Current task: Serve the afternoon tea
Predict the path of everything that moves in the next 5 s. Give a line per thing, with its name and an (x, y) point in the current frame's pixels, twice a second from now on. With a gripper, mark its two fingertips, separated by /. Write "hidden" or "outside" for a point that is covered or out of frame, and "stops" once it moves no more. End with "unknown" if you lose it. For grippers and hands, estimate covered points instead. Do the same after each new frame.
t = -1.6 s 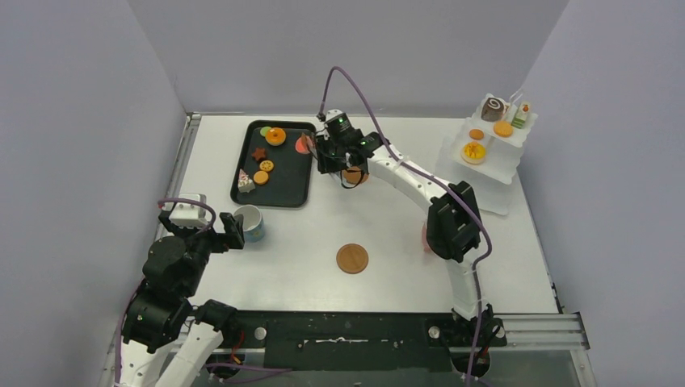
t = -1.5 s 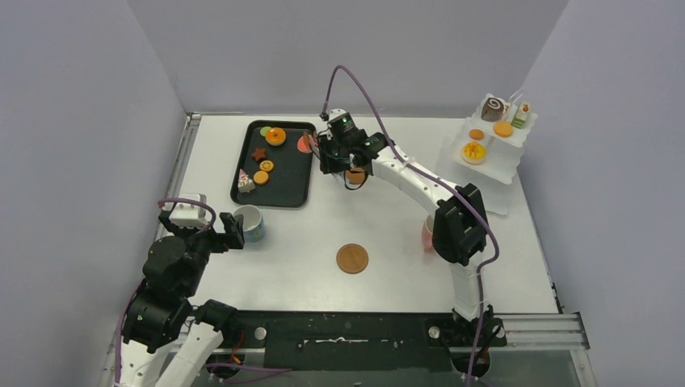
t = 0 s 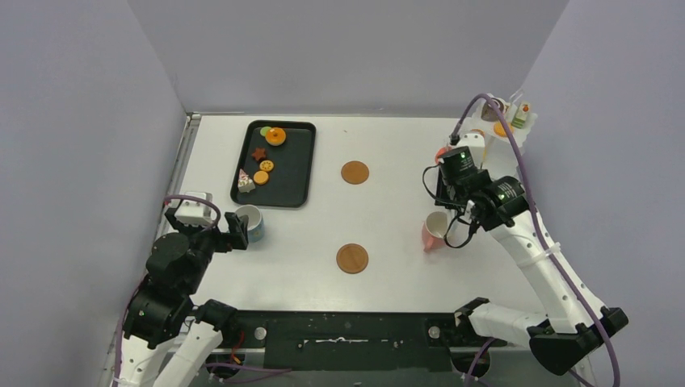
pink macaron: (442, 156) hidden hidden hidden (504, 150) stops
metal serving tongs: (456, 186) (469, 185) (483, 185) (495, 183) (501, 181) (502, 178) (501, 177) (500, 181) (493, 189) (474, 193) (430, 188)
robot's right gripper: (444, 194)/(458, 195) (476, 204)/(490, 206) (489, 202)/(502, 207) (494, 185)/(506, 191) (495, 181)/(506, 187) (493, 176)/(503, 182) (490, 175)/(503, 182) (492, 181)/(505, 189) (486, 189)/(498, 197) (463, 195)/(475, 201) (428, 193)/(440, 196)

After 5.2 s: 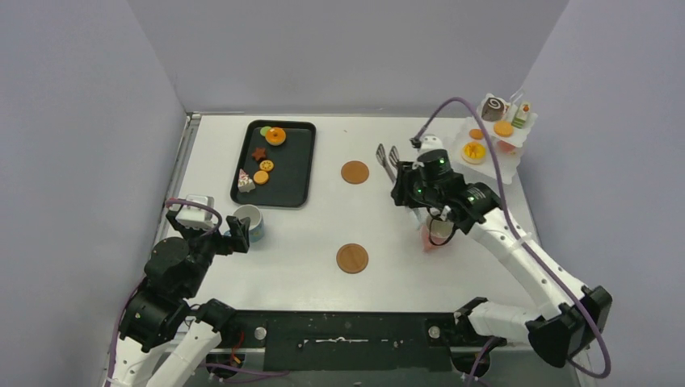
metal serving tongs: (401, 184) (333, 170) (311, 182) (296, 189) (292, 187) (288, 184) (287, 183) (287, 183) (287, 184) (288, 186) (296, 183)
robot's right gripper: (393, 194)/(406, 193) (333, 183)/(345, 174) (302, 190)/(310, 180) (299, 198)/(306, 186) (294, 197)/(301, 187) (289, 192)/(296, 181) (294, 196)/(301, 185) (296, 197)/(303, 186) (295, 199)/(302, 188) (297, 201)/(304, 190) (299, 194)/(307, 183)

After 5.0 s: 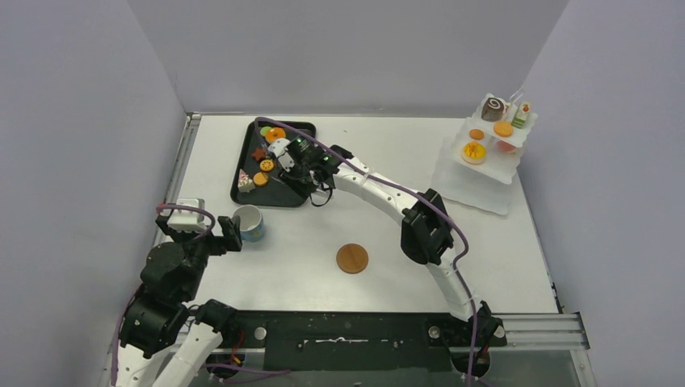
plain round orange biscuit: (261, 179) (261, 179) (260, 178) (259, 177) (259, 177) (264, 180) (275, 180) (289, 172) (317, 161) (344, 157) hidden
metal serving tongs: (296, 183) (292, 185) (287, 185) (285, 185) (285, 187) (290, 190) (300, 190) (313, 186) (338, 181) (384, 182) (434, 184)
robot's right gripper: (299, 194)/(307, 183) (296, 197)/(304, 186) (291, 197)/(298, 186) (289, 197)/(296, 185) (289, 199)/(296, 188) (295, 203)/(302, 192) (301, 199)/(309, 189) (307, 196)/(316, 187) (333, 187)/(343, 179) (379, 183)/(393, 177) (435, 186)/(452, 185)

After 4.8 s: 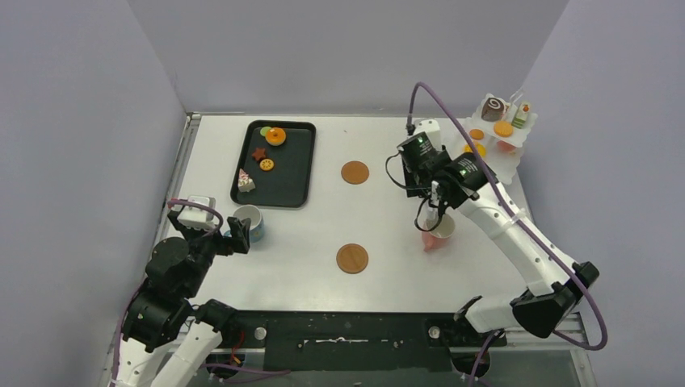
metal serving tongs: (424, 184) (453, 183) (482, 182) (493, 183) (492, 182) (492, 181) (448, 179) (381, 178) (316, 175) (303, 176) (294, 177)
robot's right gripper: (416, 185)/(432, 182) (464, 193)/(481, 195) (486, 194)/(502, 198) (483, 186)/(499, 191) (484, 184)/(502, 189) (485, 186)/(502, 192) (451, 186)/(468, 190) (379, 186)/(395, 182) (317, 187)/(328, 177) (294, 190)/(303, 179) (297, 190)/(306, 179)

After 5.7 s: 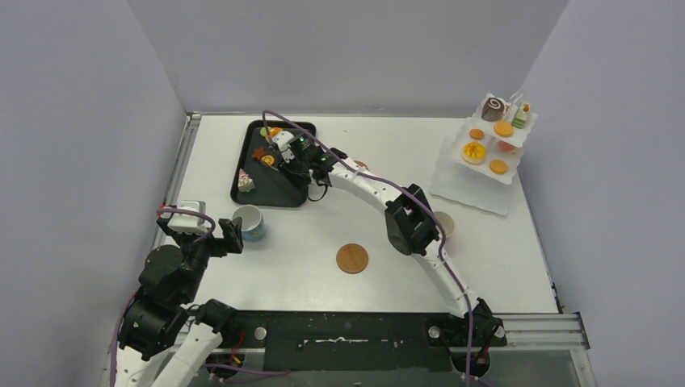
small orange swirl cookie: (268, 161) (268, 161) (268, 161) (274, 160) (284, 158) (317, 150) (351, 142) hidden hidden hidden hidden
metal serving tongs: (291, 173) (290, 177) (291, 177) (297, 177) (306, 176) (335, 173) (376, 168) (406, 170) (426, 174) (436, 176) (444, 178)
robot's right gripper: (294, 184)/(303, 173) (293, 188)/(302, 179) (294, 188)/(301, 180) (298, 190)/(306, 181) (302, 182)/(311, 174) (330, 178)/(341, 171) (374, 172)/(387, 168) (407, 185)/(420, 183) (423, 185)/(435, 186) (428, 183)/(441, 184) (435, 182)/(447, 184)

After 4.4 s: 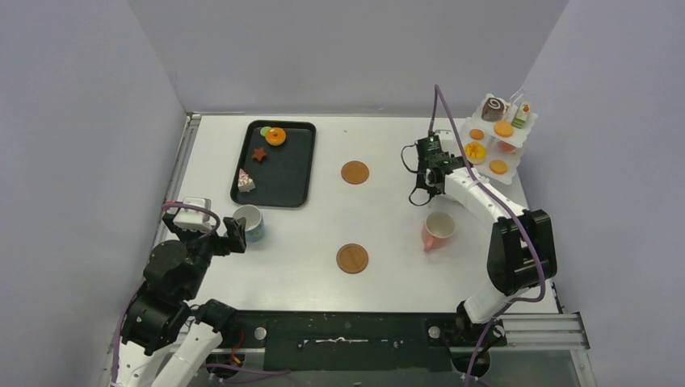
metal serving tongs: (435, 175) (443, 177) (447, 179) (445, 178) (425, 173) (372, 166) (321, 169) (288, 178) (278, 187) stops
robot's right gripper: (428, 184)/(440, 185) (435, 182)/(447, 184) (440, 183)/(453, 185) (440, 187)/(454, 189) (421, 180)/(435, 181) (368, 179)/(381, 175) (321, 184)/(330, 176) (294, 199)/(300, 188) (284, 202)/(289, 189) stops

